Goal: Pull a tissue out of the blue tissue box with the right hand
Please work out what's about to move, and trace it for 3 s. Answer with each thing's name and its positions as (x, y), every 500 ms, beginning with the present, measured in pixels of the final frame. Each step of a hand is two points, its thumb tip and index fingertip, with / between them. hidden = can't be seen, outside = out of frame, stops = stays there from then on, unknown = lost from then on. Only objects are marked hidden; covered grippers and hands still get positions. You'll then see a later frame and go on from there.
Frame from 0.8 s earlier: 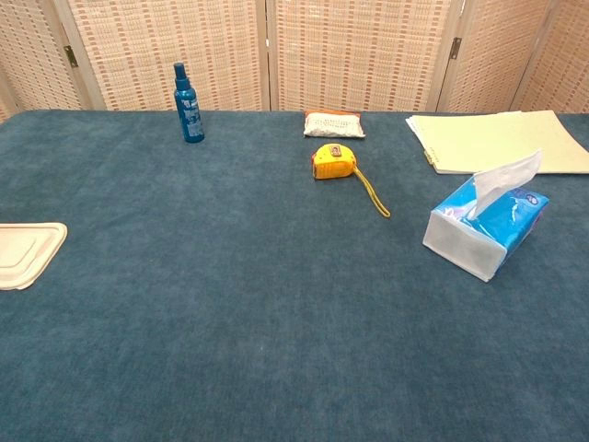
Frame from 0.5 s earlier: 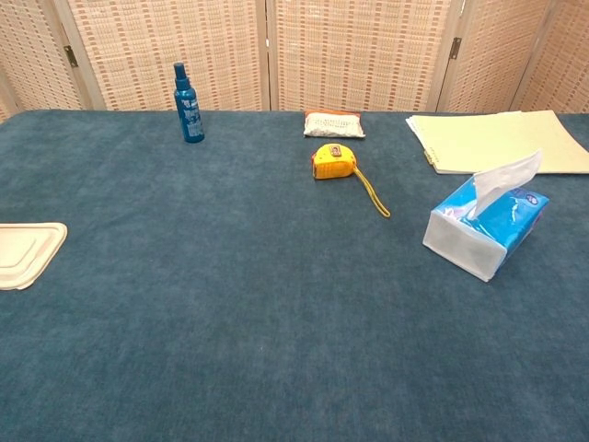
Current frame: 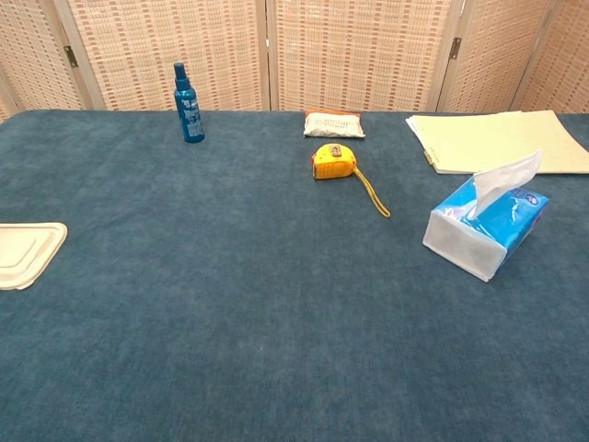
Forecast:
white tissue: (500, 183) (500, 183) (498, 183) (505, 160) (524, 183) (554, 243) (578, 302)
right hand: outside (534, 185)/(511, 146) (515, 183)/(505, 161) (521, 144)/(514, 127) outside outside outside

